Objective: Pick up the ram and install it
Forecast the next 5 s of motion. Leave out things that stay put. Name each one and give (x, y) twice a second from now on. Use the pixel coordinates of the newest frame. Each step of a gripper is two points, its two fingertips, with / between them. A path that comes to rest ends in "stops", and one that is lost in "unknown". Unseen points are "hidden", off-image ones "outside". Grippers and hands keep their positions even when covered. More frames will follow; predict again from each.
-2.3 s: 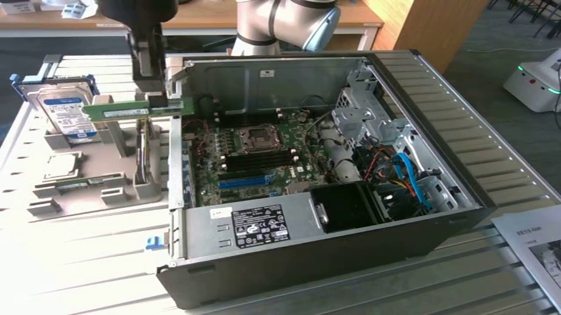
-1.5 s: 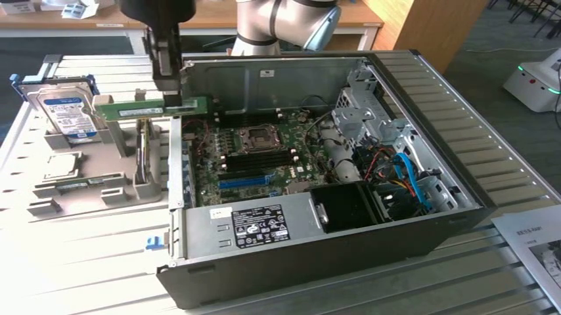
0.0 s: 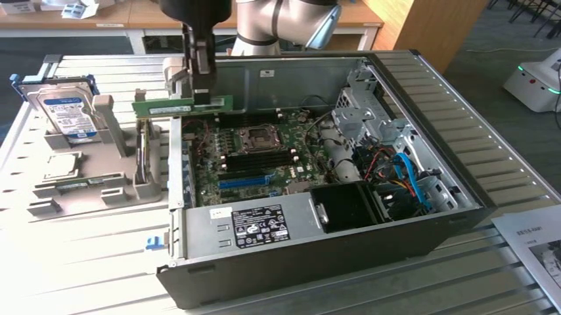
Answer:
green RAM stick: (183, 107) (192, 106) (201, 106) (210, 105) (219, 105) (229, 104) (236, 104) (244, 104) (250, 104) stops
gripper: (233, 96)/(233, 97) (241, 96)/(242, 97) (250, 95)/(251, 96) (259, 95)/(260, 96) (268, 94)/(269, 95) (277, 93)/(278, 94) (286, 93)/(286, 94) (293, 92)/(294, 93) (299, 92)/(300, 93) stops

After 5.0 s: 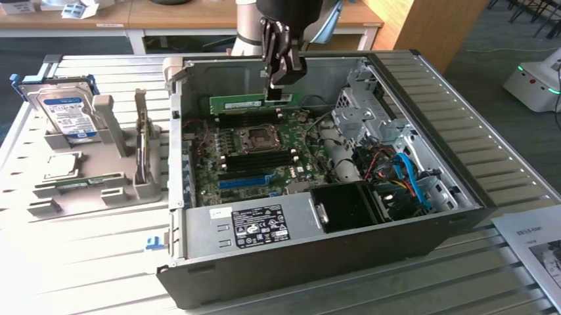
green RAM stick: (254, 103) (257, 103) (260, 103) (263, 103) (264, 103) (264, 105) (263, 108) stops
gripper: (302, 92)/(302, 93) (305, 92)/(305, 92) (310, 91)/(311, 92) (311, 91)/(311, 92) (311, 91)/(311, 92) (310, 94)/(310, 95) (309, 98)/(309, 99) stops

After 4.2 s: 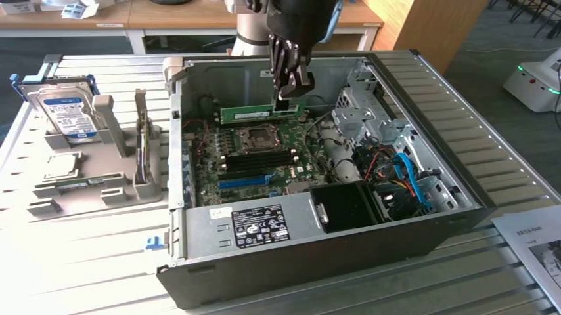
green RAM stick: (262, 114) (262, 112) (261, 111) (261, 110) (260, 108) (259, 106) stops
gripper: (308, 102)/(308, 103) (308, 102)/(308, 103) (307, 101)/(307, 102) (305, 98)/(306, 99) (304, 95)/(304, 96) (302, 92)/(302, 93) (301, 90)/(301, 91) stops

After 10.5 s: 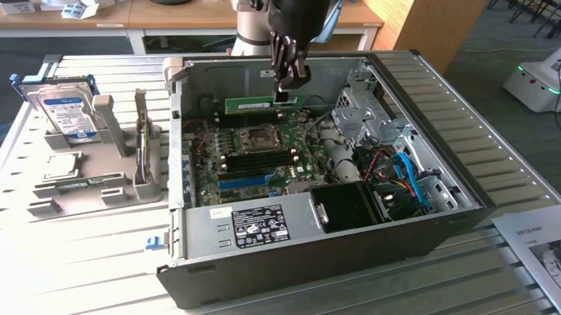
green RAM stick: (265, 105) (264, 107) (264, 109) (264, 110) (264, 113) (264, 115) (264, 117) (264, 118) (264, 120) stops
gripper: (305, 92)/(305, 92) (304, 93)/(305, 94) (304, 95)/(304, 96) (304, 98)/(304, 99) (303, 100)/(304, 101) (303, 103)/(303, 103) (303, 104)/(303, 105) (302, 106)/(303, 107) (302, 108)/(302, 108) stops

